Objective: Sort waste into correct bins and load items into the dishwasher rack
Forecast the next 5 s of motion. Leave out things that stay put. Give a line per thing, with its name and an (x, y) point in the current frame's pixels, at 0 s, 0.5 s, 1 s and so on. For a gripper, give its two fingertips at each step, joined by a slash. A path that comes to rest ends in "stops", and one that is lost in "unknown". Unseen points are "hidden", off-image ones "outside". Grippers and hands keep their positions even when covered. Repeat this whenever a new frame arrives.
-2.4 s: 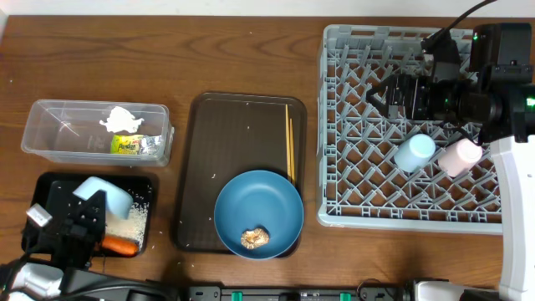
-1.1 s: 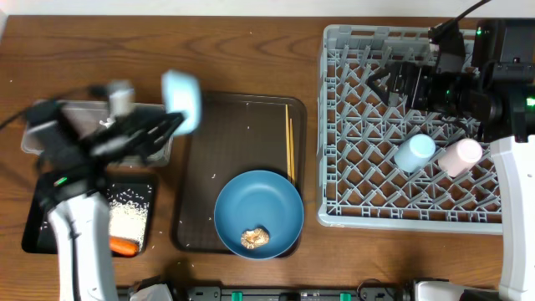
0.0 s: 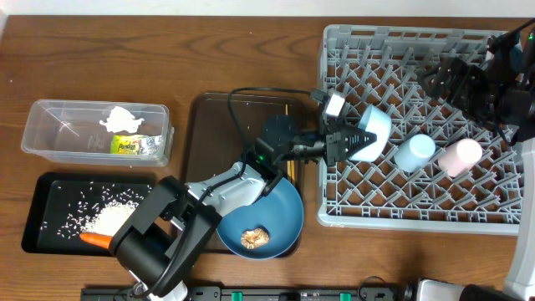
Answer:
light blue bowl: (370, 134) (371, 130) (365, 135) (357, 140) (352, 147) (349, 150) stops
robot's left gripper: (377, 135)/(377, 135) (376, 122)/(376, 122) (374, 131)/(375, 131) (358, 126)/(363, 124) (344, 134)/(350, 131) (323, 126)/(327, 123) (287, 101)/(290, 98) (243, 117)/(259, 108) (213, 197)/(245, 195) (257, 232)/(282, 257) (270, 237)/(288, 259)
robot's right gripper: (422, 78)/(459, 101) (421, 82)/(458, 104) (420, 86)/(457, 109) (419, 86)/(457, 109) (419, 86)/(457, 109) (419, 86)/(457, 109) (418, 91)/(456, 113) (418, 92)/(456, 115) stops

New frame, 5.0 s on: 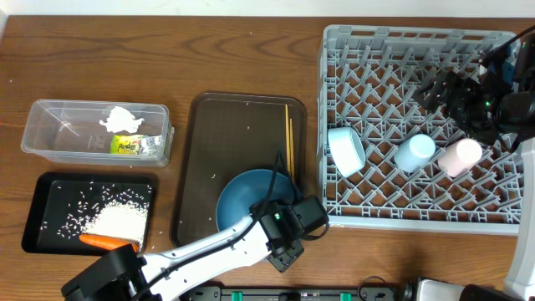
dark blue plate: (260, 213) (259, 213) (257, 212) (255, 209) (239, 196) (223, 181) (197, 166) (142, 166) (77, 204) (77, 197) (80, 187)
robot's left gripper: (269, 236)/(288, 259) (281, 233)/(297, 253) (286, 248)/(300, 267) (280, 244)/(287, 252) (272, 225)/(274, 226) (259, 198)/(262, 200) (258, 179)/(259, 179) (188, 149)/(189, 149) (113, 181)/(114, 180) (111, 165)/(112, 164) (70, 171)/(71, 170)

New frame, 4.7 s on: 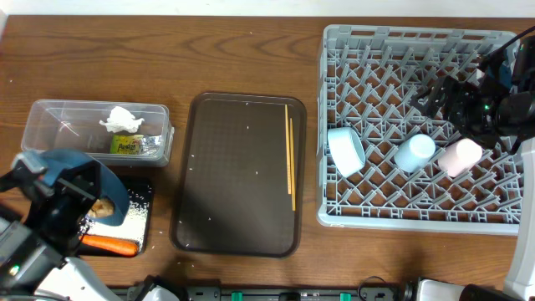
dark blue plate: (82, 188) (79, 186) (101, 144) (202, 62) (300, 34) (343, 49) (360, 61) (358, 60) (355, 59) (351, 58) (348, 56)
brown food scrap: (100, 207) (105, 221) (105, 223) hidden (105, 223) stops
robot's left gripper: (93, 162)/(94, 161) (74, 176)/(74, 175) (104, 148)/(104, 148) (213, 67)/(213, 67) (310, 35)/(310, 36) (367, 56)/(367, 56) (363, 58)/(364, 58) (362, 54)/(362, 55) (356, 55)/(359, 54) (337, 57)/(345, 55) (327, 59)/(338, 57)
robot's right gripper: (415, 101)/(454, 123) (415, 101)/(454, 123) (415, 101)/(454, 122) (420, 91)/(460, 112) (440, 89)/(480, 115) (449, 90)/(488, 118) (449, 95)/(488, 124) (451, 97)/(491, 126) stops

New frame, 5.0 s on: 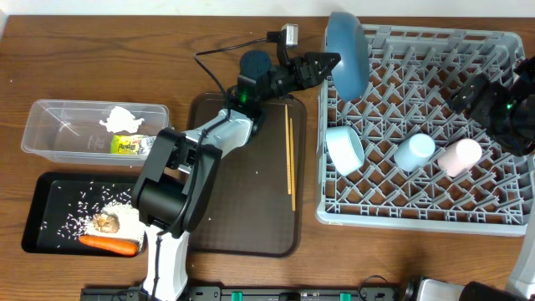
light blue bowl: (344, 150) (344, 135) (344, 135) (344, 135) (344, 135) (344, 135) (344, 135) (344, 135) (344, 135) (349, 142) (349, 142)
dark blue plate: (348, 56) (335, 52) (337, 59) (342, 68) (342, 68) (342, 68) (342, 68) (342, 68) (342, 68) (341, 74) (341, 74)
robot's left gripper: (327, 59)/(338, 57) (313, 71)/(324, 67) (320, 73)/(328, 72) (302, 94)/(328, 92) (281, 93)/(313, 94) (237, 155)/(246, 156) (187, 174)/(197, 171) (154, 179)/(168, 173) (126, 181)/(168, 161) stops
robot's right gripper: (452, 100)/(493, 128) (452, 99)/(493, 128) (452, 99)/(493, 128) (452, 99)/(493, 128) (450, 104)/(492, 131) (410, 115)/(443, 126) (288, 141)/(306, 137) (267, 153)/(286, 152) (272, 151)/(291, 152) (280, 166)/(306, 169) (265, 155)/(284, 155)

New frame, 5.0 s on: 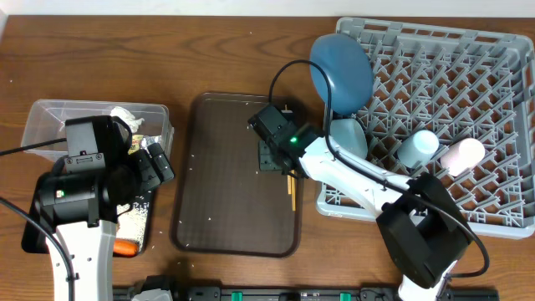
robot's right gripper: (265, 155)/(284, 155) (270, 157)/(286, 157) (271, 155)/(288, 155) (274, 157)/(291, 157) (276, 152)/(294, 150) (273, 151)/(289, 150) (268, 154)/(284, 154) (270, 149)/(288, 149) (277, 150)/(295, 150) (282, 151)/(284, 151) (281, 145)/(281, 145)

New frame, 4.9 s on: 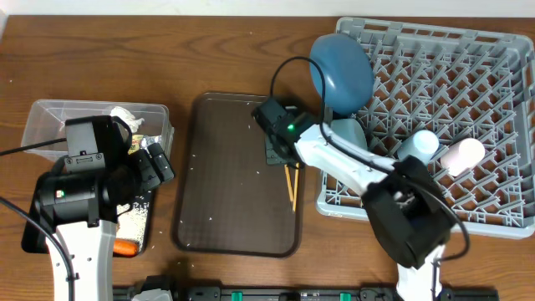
wooden chopstick: (283, 156) (333, 88) (447, 108) (405, 111) (385, 117) (373, 120) stops
robot's right gripper: (284, 152)/(284, 152) (342, 98)/(342, 98) (445, 103)/(445, 103) (402, 108)/(402, 108) (376, 111)/(391, 113) (285, 132)/(298, 129) (280, 164)/(292, 163) (283, 164)/(294, 164) (282, 161)/(296, 160) (286, 158)/(300, 158) (283, 164)/(293, 164)

